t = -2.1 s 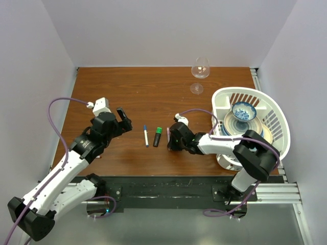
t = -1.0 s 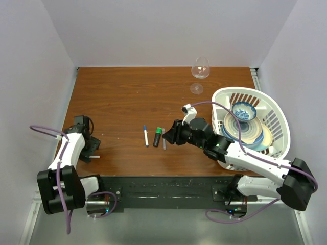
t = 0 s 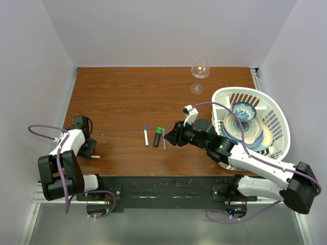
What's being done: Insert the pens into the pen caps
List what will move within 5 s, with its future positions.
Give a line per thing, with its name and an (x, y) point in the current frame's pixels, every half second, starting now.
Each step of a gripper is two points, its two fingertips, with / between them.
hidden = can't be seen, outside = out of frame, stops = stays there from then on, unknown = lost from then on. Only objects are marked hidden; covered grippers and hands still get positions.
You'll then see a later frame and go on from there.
white pen with red tip: (92, 157) (93, 154) (121, 133) (132, 127) (134, 128) (139, 129) (149, 130) (161, 130) (163, 131) (165, 131) (170, 130)
robot's left gripper: (89, 158)/(92, 151) (91, 154)/(91, 154) (120, 130)/(120, 130) (131, 123)/(131, 123) (133, 124)/(133, 124) (133, 126)/(135, 126) (123, 114)/(130, 112) (89, 112)/(89, 112) (82, 124)/(82, 124) (82, 130)/(82, 130) (83, 138)/(83, 138)
robot's right gripper: (164, 136)/(168, 135) (164, 137)/(167, 136) (151, 138)/(158, 135) (135, 138)/(140, 135) (133, 134)/(134, 133) (133, 134)/(133, 134) (149, 134)/(149, 134) (160, 134)/(160, 134) (161, 135)/(162, 135) (163, 135)/(163, 135) (167, 135)/(167, 135)

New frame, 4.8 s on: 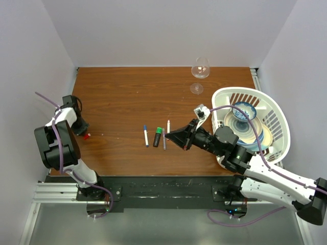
white pen with red tip: (169, 130) (171, 131) (171, 132) (171, 132) (165, 134) (153, 135) (144, 133) (141, 130) stops
red pen cap: (87, 136) (88, 138) (88, 138) (88, 138) (103, 122) (132, 110) (137, 112) stops
robot's left gripper: (83, 135)/(83, 135) (83, 139)/(84, 138) (85, 138)/(89, 136) (86, 139)/(88, 139) (103, 121)/(104, 120) (138, 107)/(138, 107) (138, 113)/(139, 113) (139, 114)/(139, 114) (140, 118)/(140, 118) (138, 111)/(139, 111) (138, 112)/(139, 113)
robot's right gripper: (166, 134)/(166, 134) (169, 135)/(169, 135) (169, 137)/(169, 137) (169, 137)/(169, 137) (164, 139)/(164, 139) (152, 140)/(152, 140) (142, 137)/(142, 137) (140, 135)/(140, 135) stops

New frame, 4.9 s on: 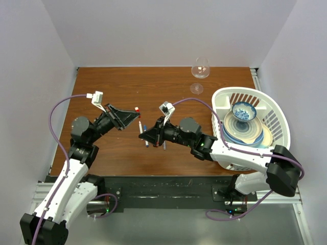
white pen with red tip: (141, 131) (141, 130) (141, 130) (140, 128) (138, 127) (137, 124) (139, 118) hidden hidden (143, 111) (142, 113)
red pen cap: (138, 112) (138, 114) (138, 116) (137, 117) (135, 117) (133, 115) (138, 108) (143, 102) (145, 100) (144, 100) (142, 102)
robot's left gripper: (138, 112)/(139, 112) (138, 113)/(139, 113) (139, 117)/(139, 117) (138, 118)/(139, 119) (137, 121)/(137, 121) (136, 120)/(137, 120) (139, 113)/(140, 113) (146, 104)/(151, 105) (145, 101)/(151, 103) (144, 100)/(150, 102) (145, 99)/(145, 99)
robot's right gripper: (140, 135)/(140, 135) (140, 135)/(140, 135) (140, 135)/(140, 135) (140, 133)/(140, 133) (139, 132)/(139, 132) (138, 129)/(138, 129) (138, 122)/(138, 122) (142, 114)/(142, 113) (141, 114)/(141, 114) (141, 115)/(141, 115) (140, 118)/(140, 118)

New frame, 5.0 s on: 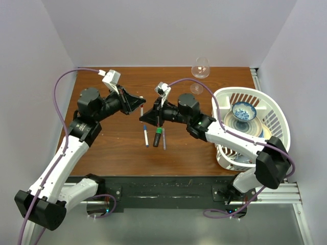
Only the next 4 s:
white pen with red tip: (142, 113) (140, 117) (139, 119) (139, 120) (137, 121) (132, 128) (131, 137) stops
red pen cap: (142, 102) (138, 107) (135, 110) (135, 110) (134, 111) (131, 119) (129, 129) stops
robot's left gripper: (145, 100)/(145, 100) (143, 107)/(143, 107) (139, 111)/(139, 111) (138, 109)/(138, 109) (141, 103)/(141, 103) (129, 118)/(129, 118) (127, 128)/(130, 126) (123, 106)/(138, 106) (127, 109)/(138, 118)
robot's right gripper: (140, 118)/(140, 118) (141, 122)/(141, 122) (141, 124)/(141, 124) (141, 121)/(141, 121) (145, 116)/(148, 114) (160, 123)/(171, 113) (165, 124)/(178, 115) (176, 121)/(191, 116) (180, 119)/(196, 115)

